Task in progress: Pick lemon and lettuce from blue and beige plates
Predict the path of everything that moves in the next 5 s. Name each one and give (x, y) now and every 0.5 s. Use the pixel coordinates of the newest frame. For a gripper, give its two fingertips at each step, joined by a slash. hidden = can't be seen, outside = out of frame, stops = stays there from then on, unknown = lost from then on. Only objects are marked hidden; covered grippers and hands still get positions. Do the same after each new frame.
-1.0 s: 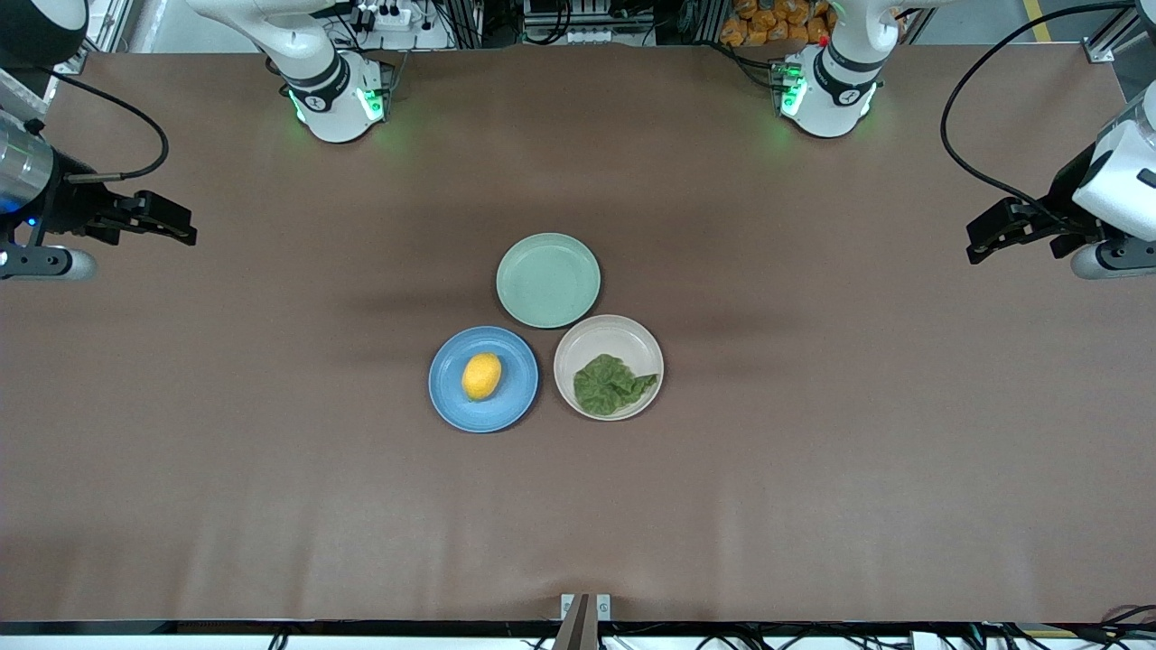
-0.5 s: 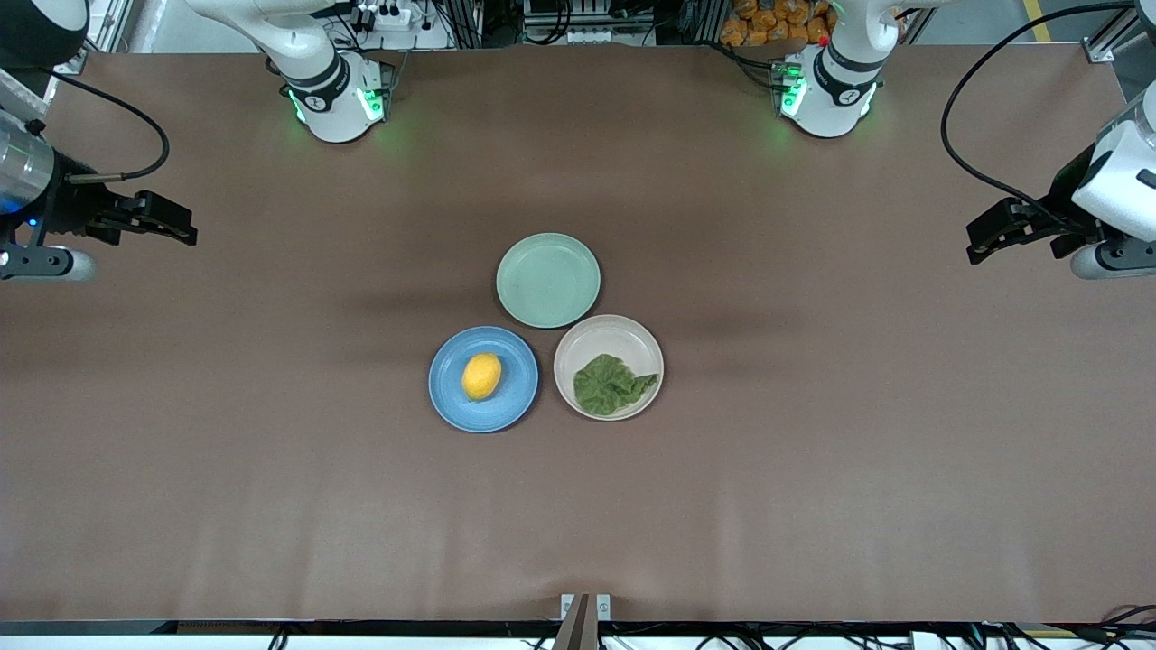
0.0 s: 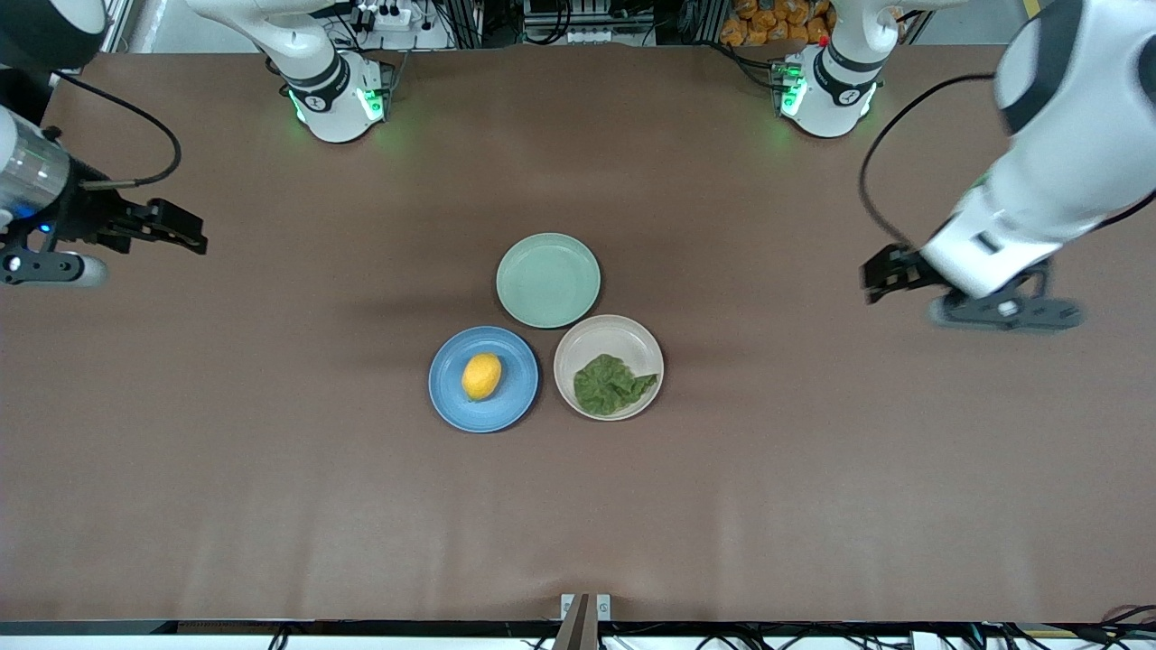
yellow lemon: (480, 376) (480, 376) (480, 376) (480, 376) (480, 376) (485, 377) (472, 380) (368, 362) (260, 364) (272, 376) (283, 374)
green lettuce leaf: (610, 385) (610, 385) (610, 385) (610, 385) (610, 385) (610, 385) (610, 385) hidden hidden (809, 379) (771, 396)
robot's left gripper: (870, 300)/(943, 305) (702, 344)/(766, 355) (621, 373)/(676, 386) (584, 380)/(632, 395) (583, 380)/(629, 394) (587, 381)/(632, 394) (599, 388)/(620, 394) (623, 391)/(625, 391) (732, 374)/(735, 374) (805, 388)/(808, 388) (785, 401)/(820, 397)
robot's right gripper: (135, 247)/(204, 248) (274, 289)/(331, 306) (396, 362)/(440, 387) (443, 364)/(486, 387) (453, 367)/(495, 388) (468, 375)/(496, 389) (460, 380)/(488, 392) (358, 370)/(391, 376) (233, 372)/(264, 374) (253, 387)/(282, 389) (265, 379)/(293, 381)

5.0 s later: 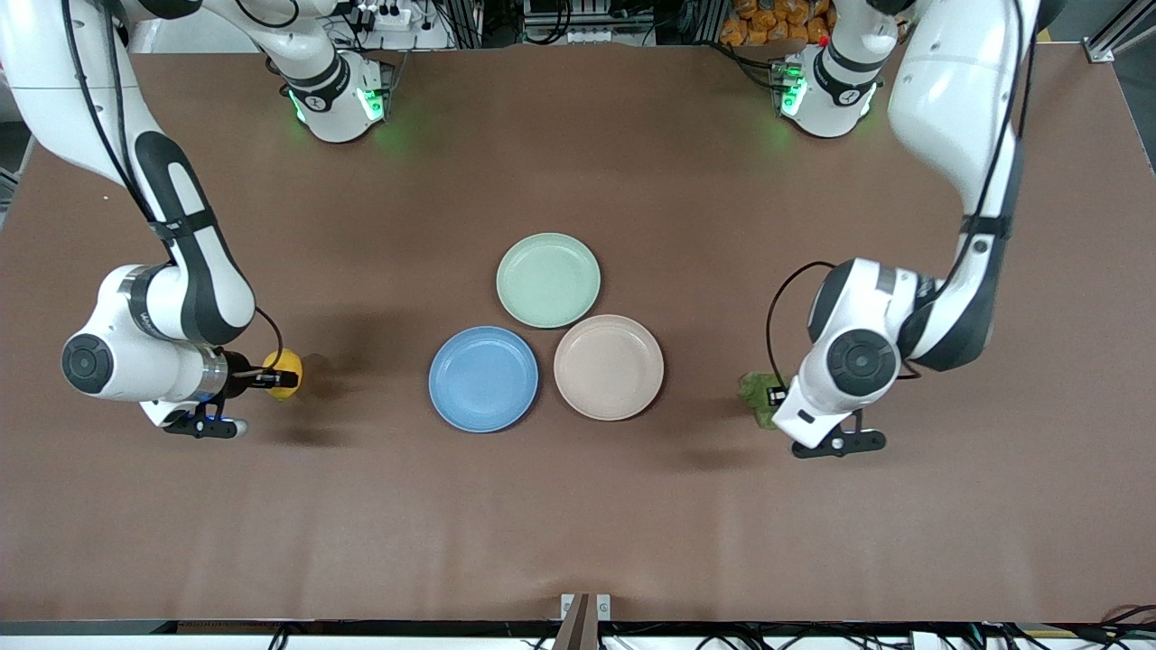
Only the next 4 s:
robot's left gripper: (787, 402)/(825, 396) (841, 353)/(910, 340) (884, 274)/(965, 268) (929, 239)/(1017, 234) (968, 229)/(1053, 223) (960, 236)/(1042, 231) (954, 243)/(1035, 237) (957, 244)/(1038, 238) (970, 247)/(1050, 239)
robot's right gripper: (265, 378)/(294, 380) (255, 379)/(296, 382) (188, 375)/(239, 378) (88, 306)/(153, 307) (75, 257)/(146, 256) (90, 258)/(159, 257) stops

